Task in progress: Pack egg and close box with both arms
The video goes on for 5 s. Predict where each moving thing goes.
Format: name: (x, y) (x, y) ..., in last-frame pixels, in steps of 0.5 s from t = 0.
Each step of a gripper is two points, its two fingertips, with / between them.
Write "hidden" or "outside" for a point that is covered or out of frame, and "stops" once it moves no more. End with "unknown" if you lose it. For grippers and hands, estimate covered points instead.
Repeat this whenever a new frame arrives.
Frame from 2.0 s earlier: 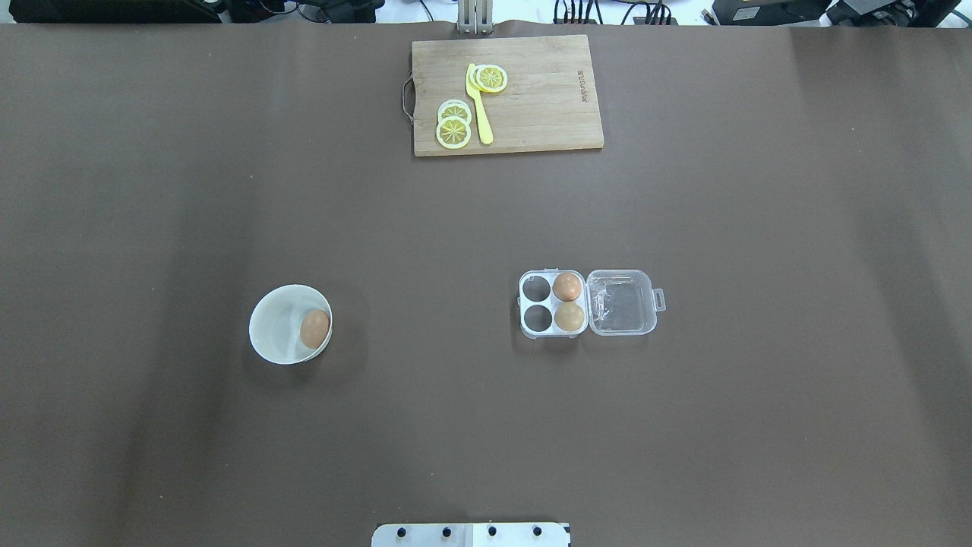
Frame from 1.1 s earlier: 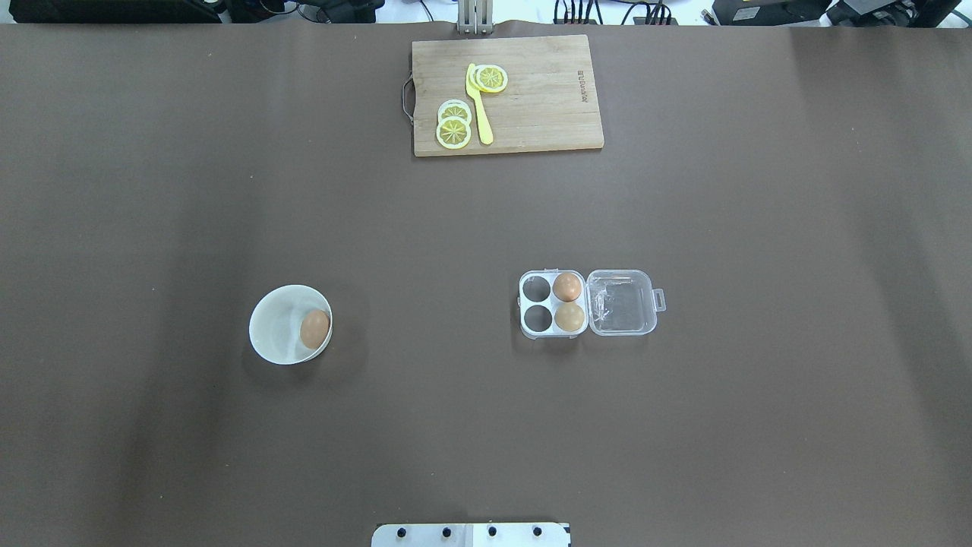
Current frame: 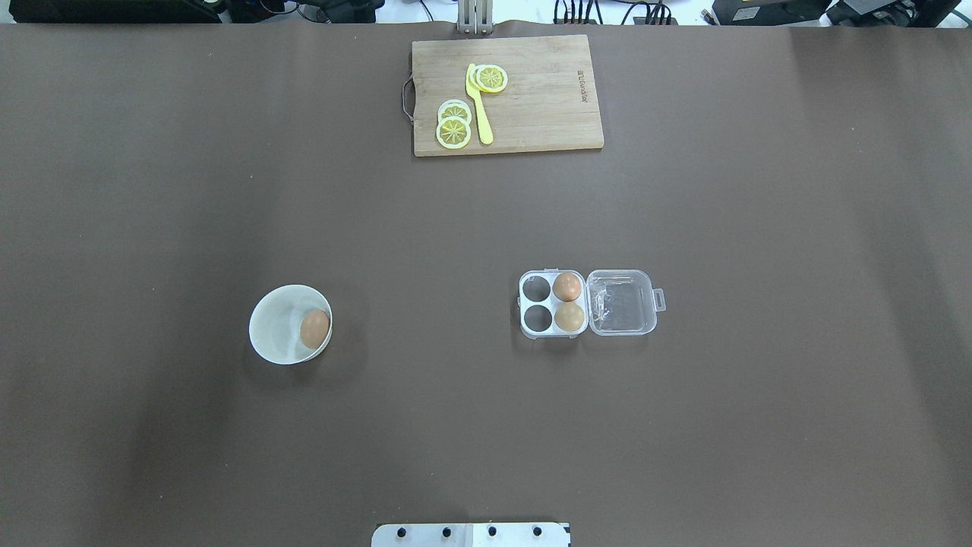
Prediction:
robot's left gripper: outside outside outside outside (3, 118)/(45, 138) (127, 148)/(172, 157) (229, 201)/(280, 197) (273, 271)/(326, 270) (290, 305)/(331, 308) (286, 310)/(324, 315) (286, 313)/(327, 319)
robot's right gripper: outside outside outside outside (918, 174)/outside (881, 181)/(938, 178) (846, 190)/(905, 191) stops

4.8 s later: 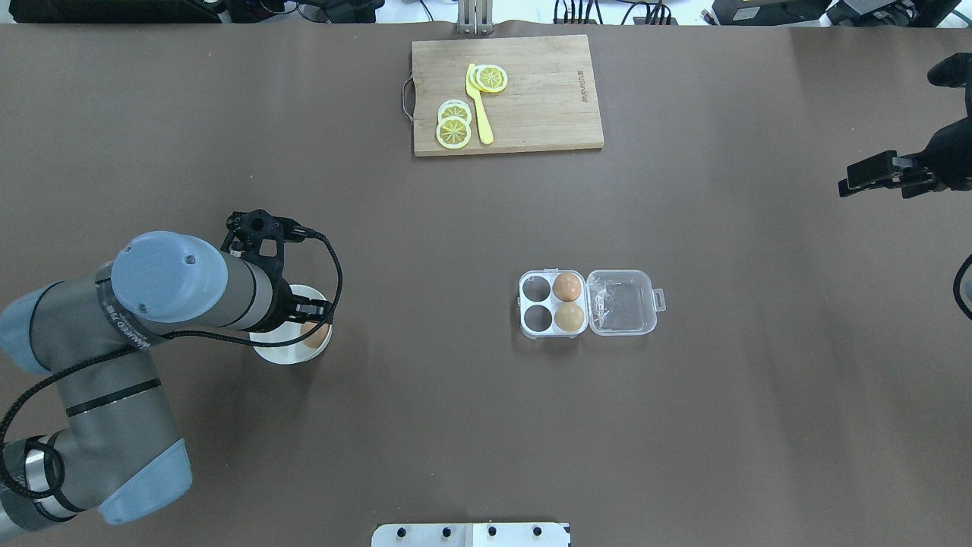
brown egg: (314, 328) (314, 328) (312, 328) (310, 328) (308, 329) (307, 330) (307, 330) (305, 327) (313, 320) (361, 308) (414, 297)
robot's left gripper: (285, 311)/(325, 316) (286, 316)/(326, 322) (289, 316)/(329, 322) (289, 317)/(328, 323) (288, 320)/(328, 326) (290, 321)/(329, 328) (298, 322)/(328, 326) (298, 319)/(326, 324) (303, 311)/(331, 316) (350, 297)/(378, 301) (404, 288)/(433, 290)

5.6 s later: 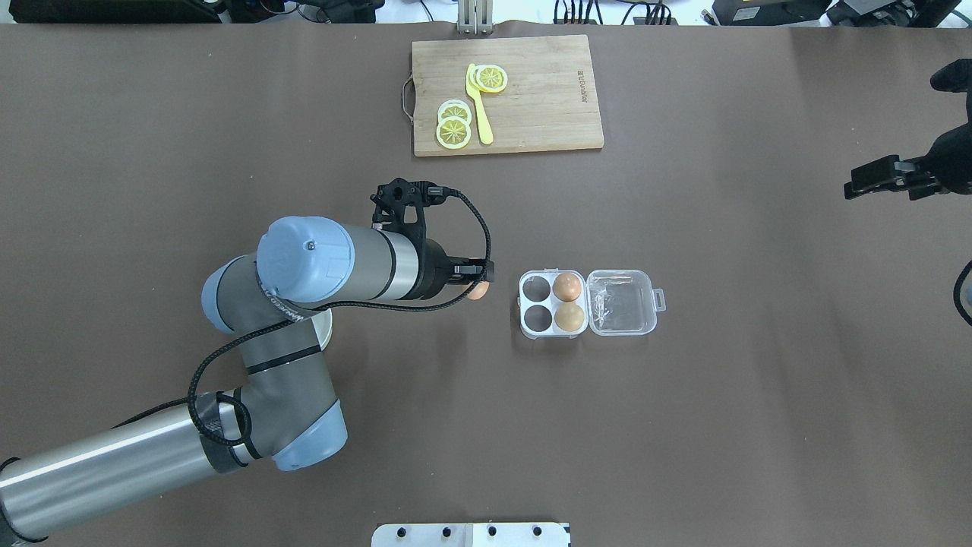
brown egg: (475, 284) (514, 301) (523, 298) (528, 293) (534, 290) (538, 294) (541, 297) (543, 299) (544, 304) stops
robot's left gripper: (467, 275)/(493, 275) (511, 293)/(536, 295) (539, 265)/(564, 275) (530, 261)/(554, 277) (530, 283)/(553, 299) (532, 290)/(555, 305) (538, 289)/(562, 305) (538, 288)/(562, 303) (540, 296)/(563, 311) stops

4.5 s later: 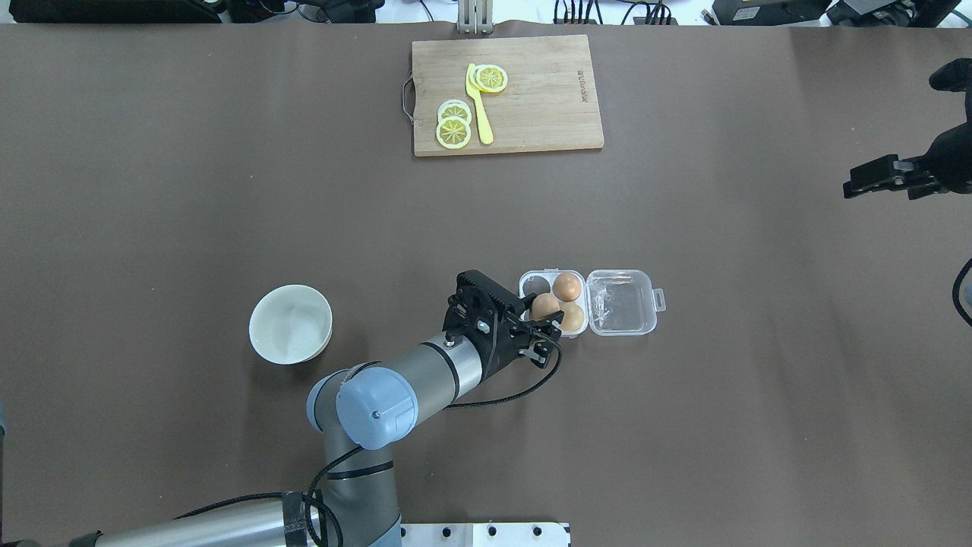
robot's left gripper: (542, 299)/(565, 315) (543, 299)/(567, 315) (542, 299)/(568, 316) (541, 297)/(570, 316) (549, 288)/(571, 302) (538, 255)/(538, 255) (506, 249)/(506, 249) (502, 280)/(502, 280) (507, 301)/(507, 301) (509, 305)/(509, 305) (516, 314)/(516, 314)
robot's right gripper: (848, 192)/(909, 192) (848, 192)/(909, 192) (848, 192)/(909, 192) (848, 192)/(909, 192) (848, 192)/(909, 192) (841, 195)/(901, 194) (831, 198)/(891, 197) (823, 199)/(882, 198) (773, 211)/(828, 217) (742, 224)/(795, 233) (732, 226)/(785, 236)

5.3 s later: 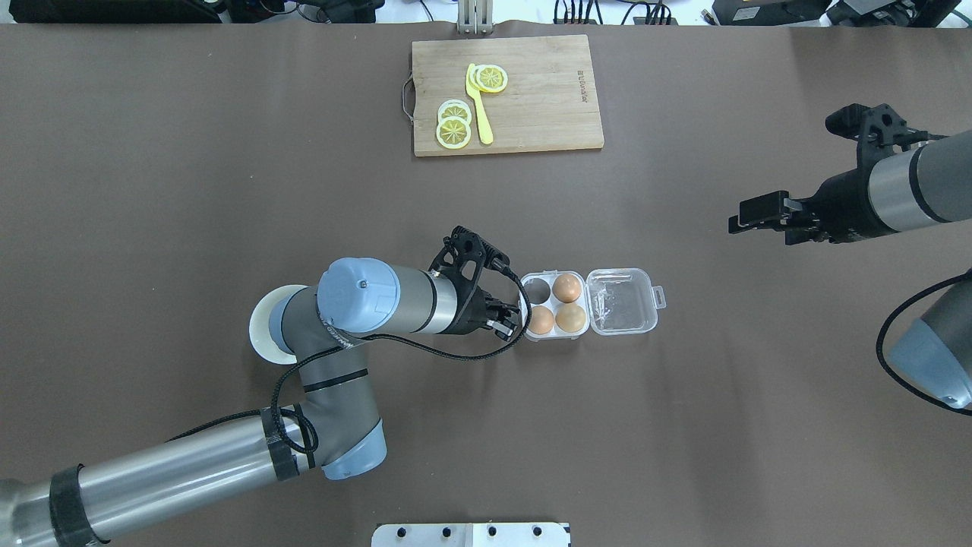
robot's right gripper: (731, 227)/(783, 237) (726, 229)/(778, 238) (721, 233)/(773, 242) (706, 241)/(759, 255) (670, 260)/(717, 278) (661, 271)/(701, 286) (666, 286)/(686, 293) (671, 291)/(686, 296) (664, 300)/(678, 305) (660, 305)/(672, 309) (665, 308)/(666, 308)

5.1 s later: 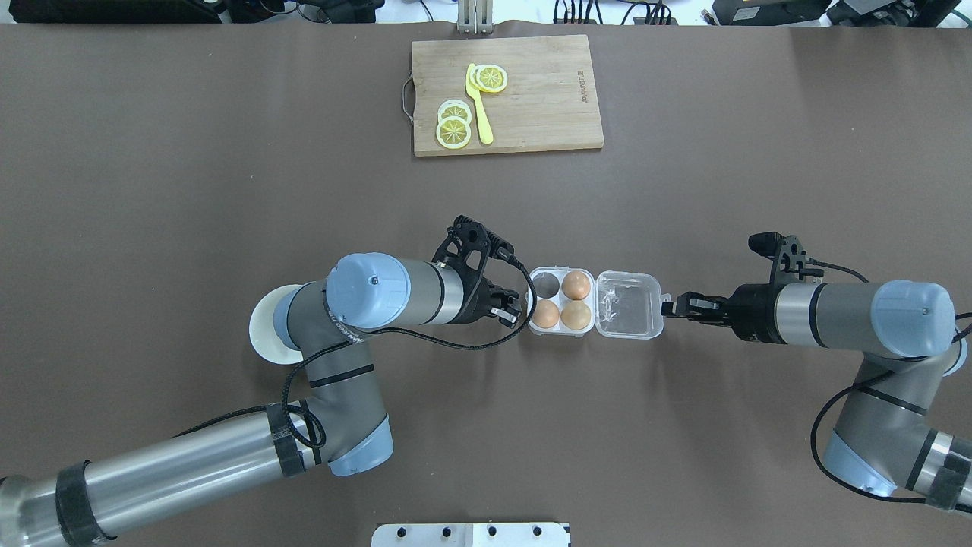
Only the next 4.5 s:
clear plastic egg box with hinged lid: (597, 304) (591, 303) (594, 301) (595, 299) (593, 297) (590, 295) (586, 296) (583, 296) stops
robot's right gripper: (665, 308)/(666, 308) (660, 307)/(661, 307) (662, 295)/(663, 296) (658, 287)/(659, 287) (650, 282)/(652, 283) (631, 272)/(634, 274) (616, 265)/(621, 267) (608, 265)/(613, 267) (599, 268)/(604, 270) (589, 274)/(594, 276)

